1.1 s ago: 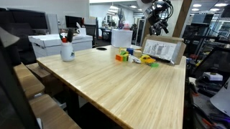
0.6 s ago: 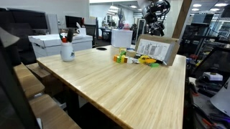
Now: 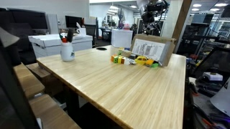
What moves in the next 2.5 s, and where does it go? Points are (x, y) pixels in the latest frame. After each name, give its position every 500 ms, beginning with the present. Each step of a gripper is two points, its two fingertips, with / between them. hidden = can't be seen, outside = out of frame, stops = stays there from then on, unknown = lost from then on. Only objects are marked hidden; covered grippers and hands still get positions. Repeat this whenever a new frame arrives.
gripper: (158, 37)/(148, 39) (158, 37)/(148, 39) (158, 37)/(148, 39) (160, 27)/(151, 29) (165, 18)/(158, 20) (165, 21)/(161, 22)

